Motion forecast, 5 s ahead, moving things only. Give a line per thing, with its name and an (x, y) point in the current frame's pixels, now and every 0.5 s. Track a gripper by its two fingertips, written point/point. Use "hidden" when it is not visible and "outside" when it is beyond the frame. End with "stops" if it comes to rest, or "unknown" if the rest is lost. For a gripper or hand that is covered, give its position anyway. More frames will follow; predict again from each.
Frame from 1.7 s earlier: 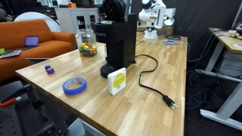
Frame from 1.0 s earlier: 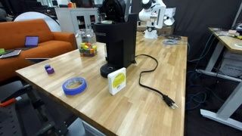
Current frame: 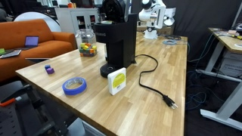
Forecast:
coffee maker lid with grey handle: (116, 8) (115, 8) (114, 8) (112, 10) (110, 12) (110, 13) (110, 14) stops

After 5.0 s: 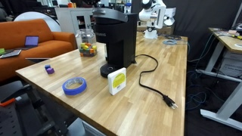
robot gripper: (97, 8)/(99, 7) (98, 8)/(99, 7) (95, 7)/(97, 7) (93, 6)/(94, 5) (92, 5)/(94, 4) (94, 5)/(96, 4) (96, 5)/(99, 4) (100, 4)/(102, 4) outside outside outside

